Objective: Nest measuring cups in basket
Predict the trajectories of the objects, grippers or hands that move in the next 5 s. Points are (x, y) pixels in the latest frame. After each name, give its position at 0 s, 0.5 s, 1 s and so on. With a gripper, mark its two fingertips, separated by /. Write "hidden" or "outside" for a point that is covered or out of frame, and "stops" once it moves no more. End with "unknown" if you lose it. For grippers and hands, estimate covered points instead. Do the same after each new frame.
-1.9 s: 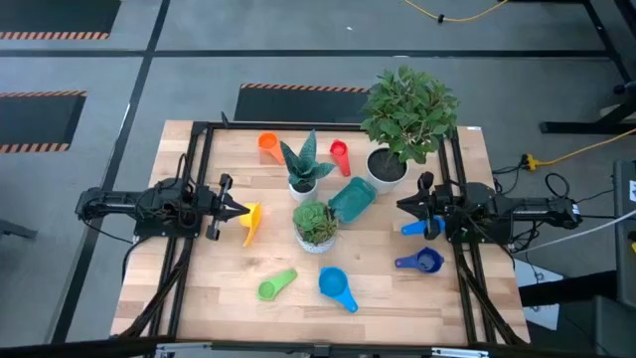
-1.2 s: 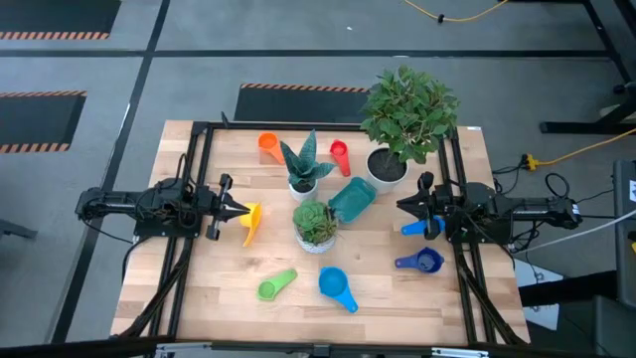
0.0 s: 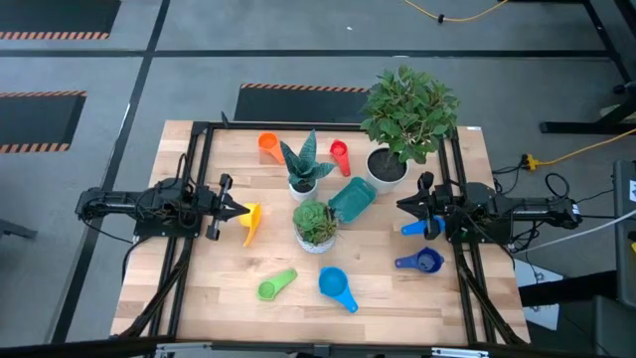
robot's left gripper: (249, 212)/(249, 212) (248, 209)/(248, 211) (242, 190)/(241, 193) (235, 178)/(232, 186) (235, 171)/(233, 179) (248, 190)/(250, 195) (231, 220)/(236, 223) (240, 230)/(246, 235) (246, 237)/(251, 242) stops

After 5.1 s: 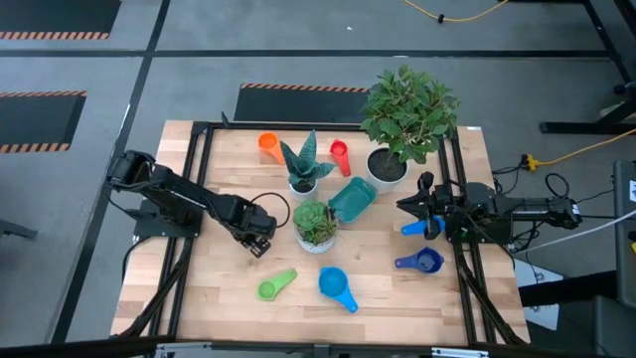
yellow measuring cup: hidden (258, 217) (269, 221) (276, 212) (284, 203) (289, 196) stops
robot's left gripper: (249, 241)/(250, 241) (254, 237)/(254, 237) (263, 245)/(263, 245) (285, 237)/(285, 237) (295, 220)/(295, 220) stops
robot's right gripper: (398, 205)/(397, 202) (398, 205)/(397, 202) (404, 198)/(403, 196) (413, 197)/(410, 186) (406, 200)/(403, 184) (360, 200)/(359, 182) (320, 196)/(320, 178) (297, 192)/(300, 175) (296, 183)/(300, 169) (297, 182)/(298, 177) (298, 180)/(298, 180)

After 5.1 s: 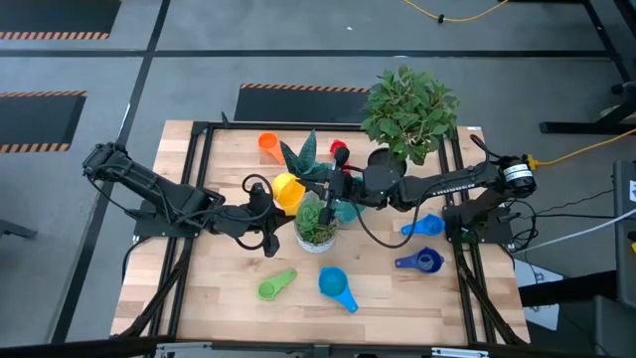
yellow measuring cup: (288, 194) (293, 194) (310, 206) (336, 251) (346, 280) (344, 286) (342, 287) stops
robot's right gripper: (298, 181)/(298, 180) (300, 179)/(300, 179) (316, 180)/(316, 180) (336, 236)/(336, 236) (338, 265)/(338, 265) (333, 270)/(333, 270) (331, 269)/(331, 269) (332, 270)/(331, 267) (332, 271)/(330, 265) (355, 269)/(353, 263) (390, 248)/(391, 242)

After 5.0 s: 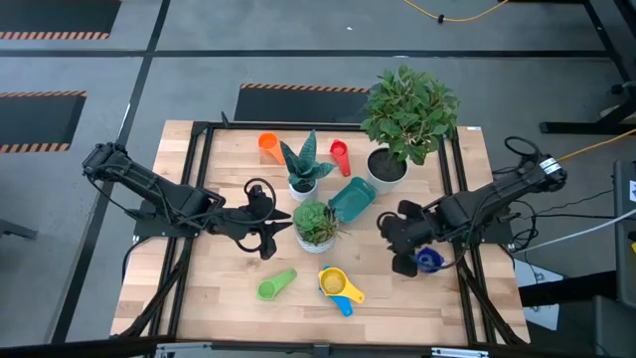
navy blue measuring cup: (422, 261) (422, 261) (422, 261) (422, 261) (422, 261) (418, 262) (413, 263) (394, 273) (364, 276) (338, 279) (335, 282)
robot's right gripper: (390, 248)/(391, 242) (413, 246)/(415, 241) (427, 247)/(430, 243) (428, 247)/(431, 242) (429, 250)/(432, 245) (426, 255)/(428, 251) (421, 257)/(421, 256) (396, 262)/(396, 261) (358, 262)/(358, 262) (334, 265)/(333, 265) (331, 266)/(331, 266)

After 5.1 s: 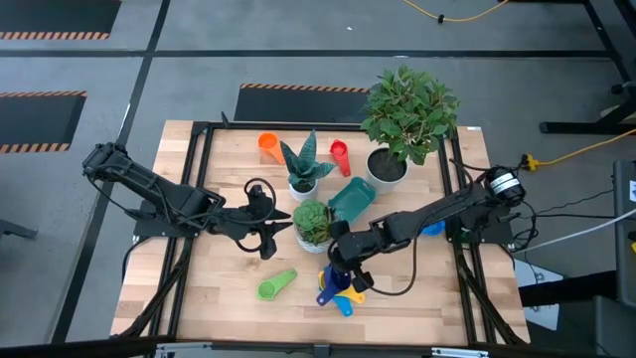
robot's left gripper: (291, 217)/(293, 223) (291, 217)/(293, 223) (291, 218)/(293, 223) (294, 239)/(295, 245) (303, 269)/(304, 275) (305, 291)/(307, 296) (312, 291)/(314, 296) (321, 286)/(323, 290) (322, 292)/(324, 296) (315, 298)/(316, 302) (317, 289)/(319, 293)
robot's right gripper: (331, 266)/(331, 266) (332, 268)/(330, 264) (335, 269)/(332, 264) (342, 275)/(339, 269) (346, 269)/(343, 264) (360, 270)/(358, 265) (357, 281)/(355, 275) (351, 286)/(349, 281) (348, 288)/(346, 282) (356, 285)/(354, 279) (348, 294)/(346, 288)

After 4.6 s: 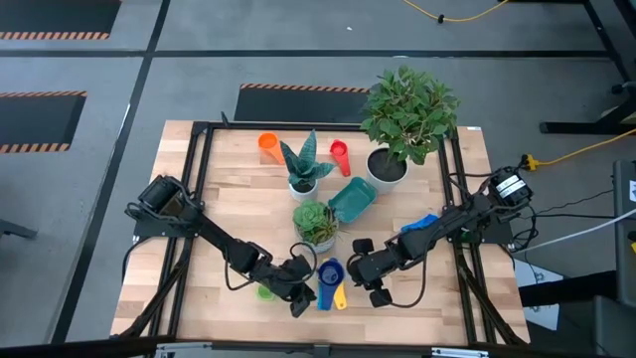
robot's left gripper: (314, 295)/(316, 299) (318, 287)/(320, 291) (321, 285)/(323, 289) (321, 290)/(322, 293) (314, 293)/(316, 297) (320, 285)/(322, 289) (313, 300)/(314, 304) (314, 297)/(314, 301) (299, 211)/(300, 215) (251, 136)/(256, 138) (239, 122)/(245, 123)
robot's right gripper: (355, 285)/(354, 280) (346, 295)/(344, 289) (338, 291)/(337, 285) (337, 292)/(336, 287) (339, 292)/(338, 287) (335, 290)/(334, 284) (349, 289)/(347, 283) (375, 263)/(374, 257) (383, 242)/(382, 236) (378, 227)/(378, 221) (377, 223)/(377, 217)

